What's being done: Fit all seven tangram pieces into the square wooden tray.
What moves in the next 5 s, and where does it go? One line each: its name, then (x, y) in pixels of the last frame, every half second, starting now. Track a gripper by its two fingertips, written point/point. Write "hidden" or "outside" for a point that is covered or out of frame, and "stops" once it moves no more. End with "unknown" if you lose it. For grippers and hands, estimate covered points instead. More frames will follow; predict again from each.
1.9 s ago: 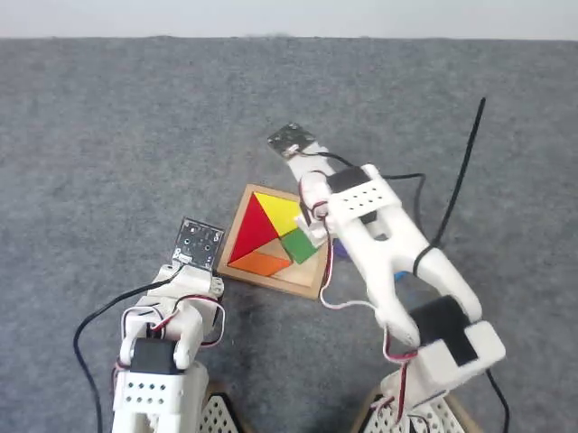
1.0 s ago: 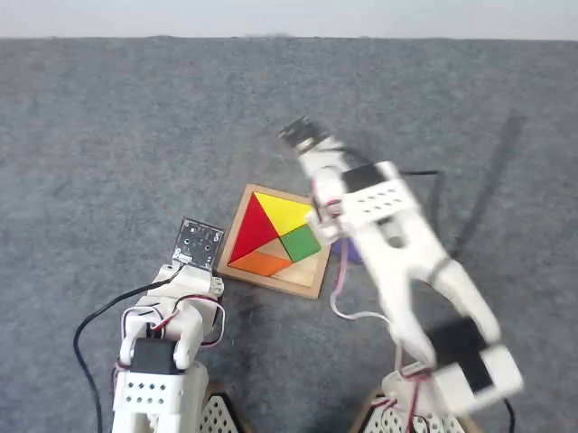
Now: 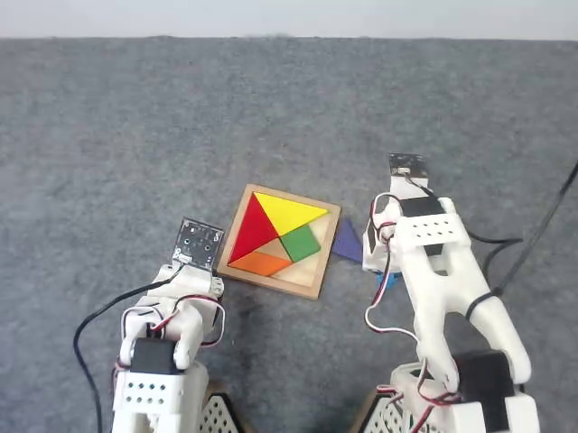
small blue triangle: (388, 280) (388, 280) (388, 280) (388, 280) (389, 279) (392, 280) (386, 254) hidden hidden (388, 234) (384, 234)
right gripper: (376, 259)/(384, 259) (370, 257)/(379, 258) (365, 255)/(373, 256) (366, 257)/(374, 260) (372, 260)/(380, 263) (376, 261)/(384, 264) (366, 242)/(375, 242) (345, 225)/(355, 224) (361, 230)/(374, 224) (375, 235)/(392, 225) (369, 237)/(390, 225)

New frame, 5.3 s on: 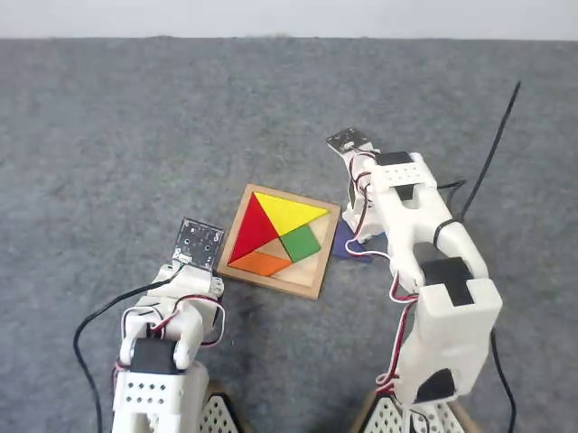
right gripper: (369, 239)/(390, 226) (375, 235)/(397, 223) (378, 234)/(400, 222) (374, 235)/(397, 222) (374, 233)/(397, 221) (378, 229)/(403, 220) (378, 226)/(404, 217) (379, 237)/(404, 226) (379, 238)/(403, 227) (380, 241)/(403, 228) (379, 245)/(400, 230)

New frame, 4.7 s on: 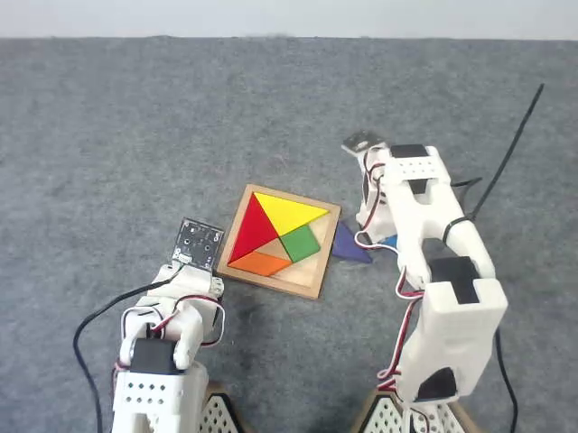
small blue triangle: (393, 240) (389, 242) (387, 244) (386, 245) hidden hidden hidden (316, 229) hidden hidden (319, 227)
right gripper: (380, 244)/(403, 229) (377, 246)/(398, 230) (377, 252)/(396, 233) (373, 254)/(391, 234) (354, 244)/(374, 229) (335, 233)/(358, 224) (319, 229)/(343, 224) (303, 226)/(328, 226) (314, 235)/(334, 233) (326, 245)/(341, 241) (340, 248)/(350, 244)

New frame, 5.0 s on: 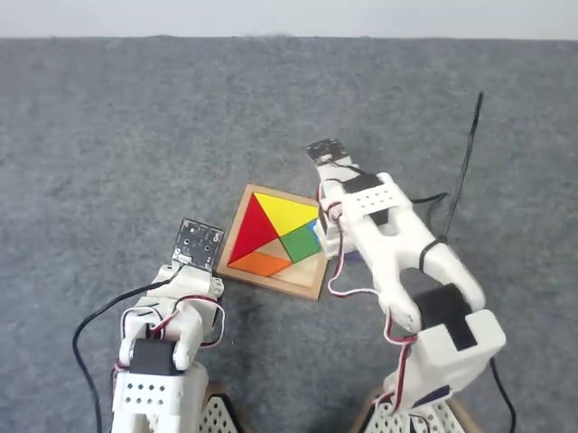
purple triangle: (351, 245) (373, 239) hidden hidden hidden hidden hidden hidden hidden hidden (379, 245)
right gripper: (340, 248)/(350, 244) (371, 240)/(381, 237) (366, 249)/(374, 243) (376, 252)/(383, 244) (377, 250)/(384, 243) (372, 245)/(379, 238) (362, 245)/(369, 239) (358, 246)/(366, 240) (361, 241)/(369, 238) (364, 238)/(373, 235) (366, 241)/(378, 236)

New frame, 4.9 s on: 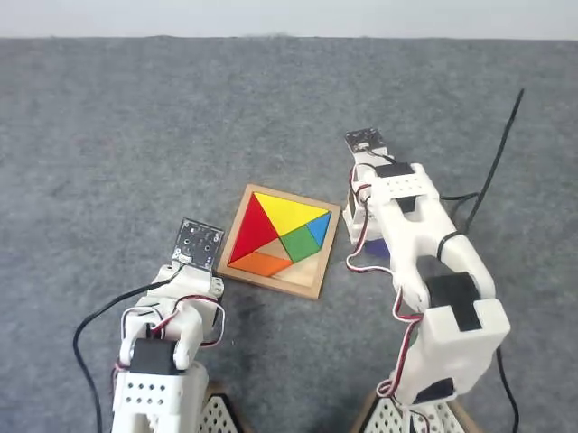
right gripper: (366, 239)/(377, 235) (368, 247)/(384, 238) (364, 254)/(381, 242) (361, 262)/(378, 246) (358, 269)/(375, 250) (361, 273)/(377, 246) (372, 268)/(384, 244) (369, 269)/(379, 246) (346, 281)/(353, 257) (323, 284)/(327, 259) (311, 287)/(311, 262)

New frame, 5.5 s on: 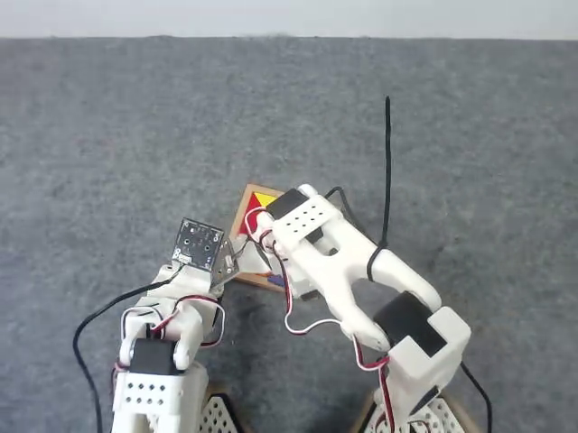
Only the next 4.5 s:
right gripper: (302, 291)/(297, 266) (303, 294)/(298, 269) (304, 293)/(298, 262) (314, 277)/(312, 247) (322, 277)/(326, 256) (319, 299)/(327, 290) (315, 305)/(322, 298) (314, 304)/(322, 298) (313, 300)/(320, 293) (313, 295)/(320, 288)

